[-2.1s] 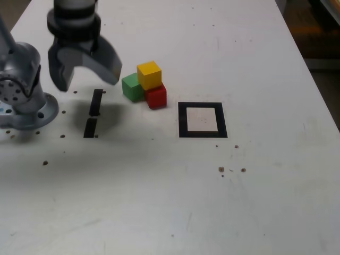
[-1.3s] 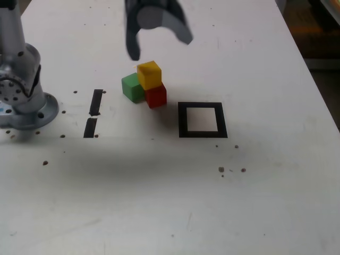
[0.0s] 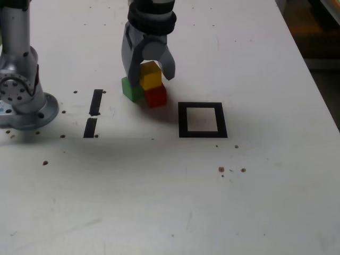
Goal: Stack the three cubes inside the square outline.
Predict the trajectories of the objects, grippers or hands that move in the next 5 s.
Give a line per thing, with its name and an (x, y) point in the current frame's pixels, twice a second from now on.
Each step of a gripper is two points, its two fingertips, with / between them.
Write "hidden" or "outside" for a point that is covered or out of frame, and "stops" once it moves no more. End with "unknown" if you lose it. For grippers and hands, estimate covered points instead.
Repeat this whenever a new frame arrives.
yellow cube: (149, 75) (157, 61) (192, 60) (210, 75) (210, 80) (210, 84) stops
red cube: (155, 94) (155, 94) (155, 94) (155, 94) (155, 94) (155, 94) (155, 94) (155, 94) (155, 94) (157, 92) (170, 87)
gripper: (146, 82)/(136, 82) (150, 72)/(140, 72) (191, 65)/(182, 63) (211, 80)/(202, 78) (218, 86)/(200, 82) (235, 93)/(198, 83) (222, 78)/(175, 74) (184, 92)/(142, 95) (169, 101)/(142, 103) (155, 100)/(147, 100) (168, 89)/(160, 89)

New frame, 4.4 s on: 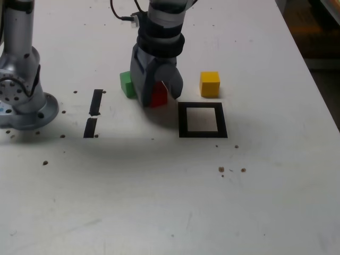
yellow cube: (210, 84) (210, 84) (210, 84) hidden hidden (210, 84) (208, 84) (205, 83) (192, 66) (194, 79) (198, 93)
red cube: (156, 94) (161, 84) (199, 98) (199, 111) (203, 113) (199, 113) stops
gripper: (157, 100)/(146, 101) (160, 90)/(151, 90) (196, 107)/(188, 106) (200, 116)/(192, 115) (227, 121)/(184, 115) (235, 66)/(187, 64) (230, 87)/(194, 82) (209, 87)/(195, 85) (193, 65)/(182, 64) (195, 80)/(183, 79) (198, 97)/(186, 95)

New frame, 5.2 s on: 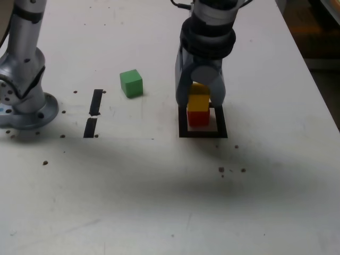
green cube: (131, 84) (131, 84) (131, 84) (131, 84) (132, 84) (128, 75) (146, 70) (170, 68) (191, 69) (198, 78) (199, 82)
gripper: (201, 100)/(189, 99) (225, 103)/(188, 99) (214, 72)/(162, 68) (157, 69)/(114, 67) (144, 87)/(116, 85) (128, 86)/(118, 85) (133, 50)/(121, 48) (200, 54)/(187, 53) (192, 75)/(180, 73) (203, 87)/(188, 84) (234, 86)/(184, 77)

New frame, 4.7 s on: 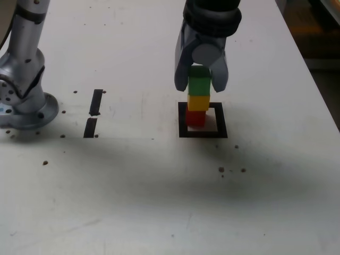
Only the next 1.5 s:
gripper: (225, 91)/(186, 84) (225, 72)/(174, 65) (150, 62)/(99, 53) (113, 99)/(66, 86)

